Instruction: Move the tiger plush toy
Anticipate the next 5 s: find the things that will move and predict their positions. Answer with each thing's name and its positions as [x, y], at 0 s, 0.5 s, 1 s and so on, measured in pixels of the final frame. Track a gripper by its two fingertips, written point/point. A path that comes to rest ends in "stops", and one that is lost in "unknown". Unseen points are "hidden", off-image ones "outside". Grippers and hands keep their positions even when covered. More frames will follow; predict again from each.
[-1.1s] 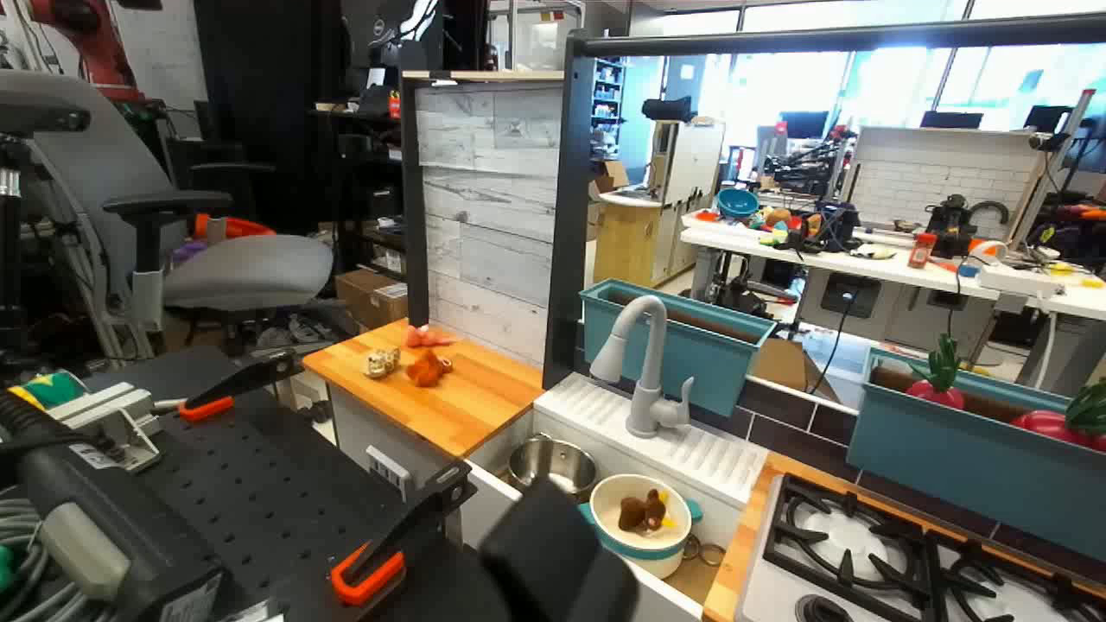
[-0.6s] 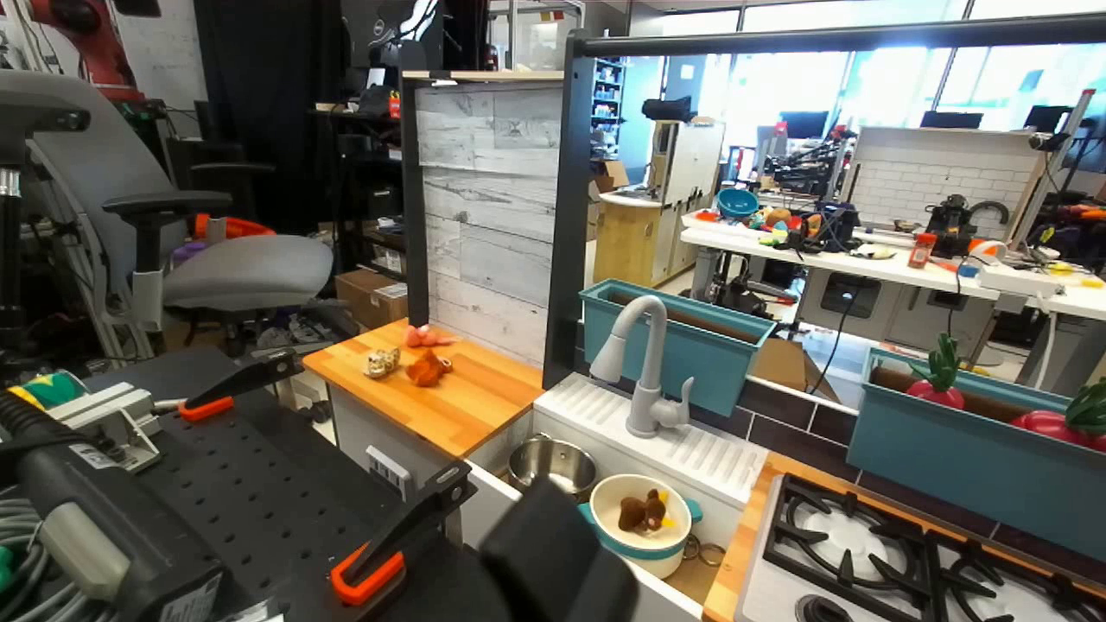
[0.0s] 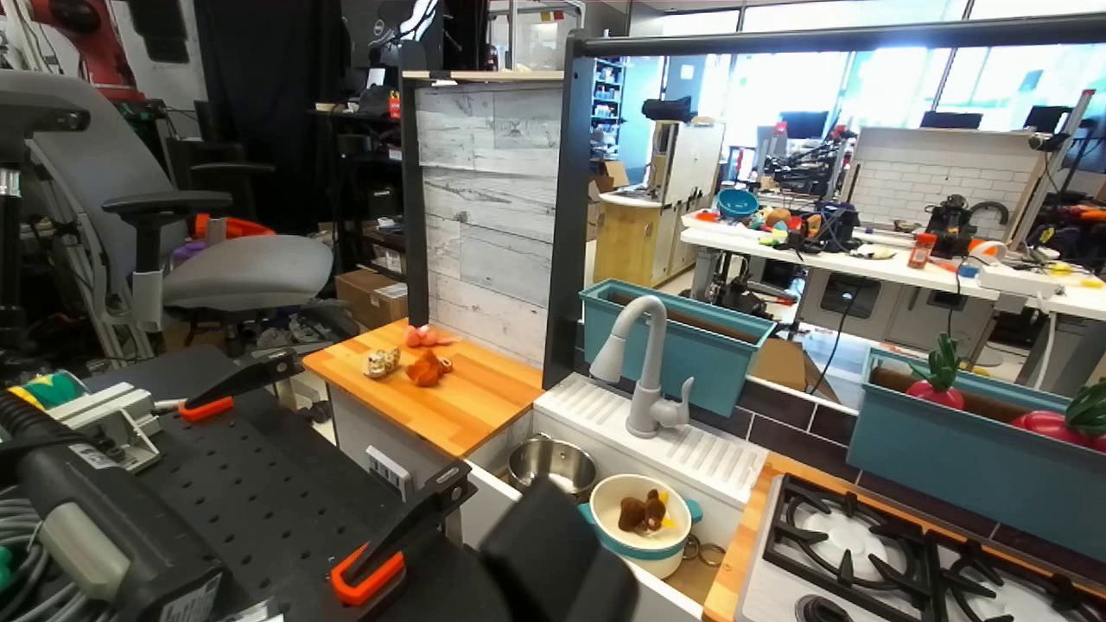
small striped tiger plush toy: [380, 363] [380, 363] [380, 363] [380, 363] [380, 363] [380, 363] [380, 362] [379, 360] [365, 352] [357, 336] [399, 330]
gripper: [171, 32]/[176, 58] [309, 164]/[281, 168] [391, 259]/[351, 257] [408, 337]/[369, 331] [383, 369]/[350, 354] [378, 383]/[350, 366] [395, 377]/[367, 362] [393, 372]/[379, 366] [376, 369]/[375, 368] [366, 357]/[366, 357] [414, 351]/[414, 351]

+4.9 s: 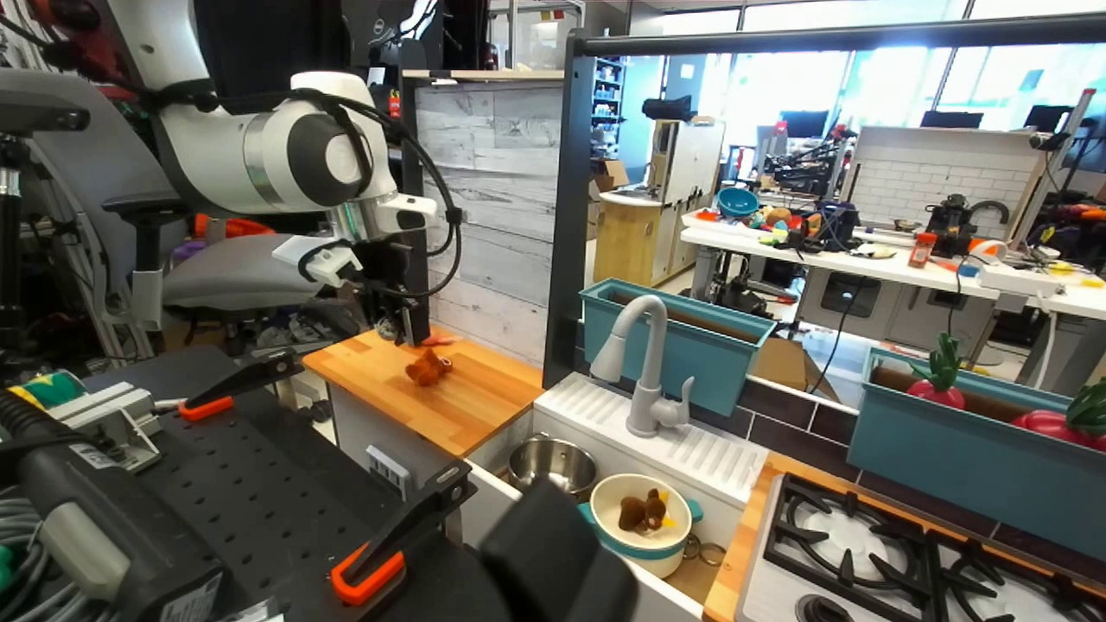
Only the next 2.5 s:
small striped tiger plush toy: [392, 327] [443, 352] [458, 404] [455, 423] [448, 421] [445, 416]
gripper: [404, 351]/[404, 351] [459, 376]/[459, 376] [473, 437]/[473, 437] [463, 444]/[463, 444] [463, 454]/[456, 449] [460, 419]/[432, 403]

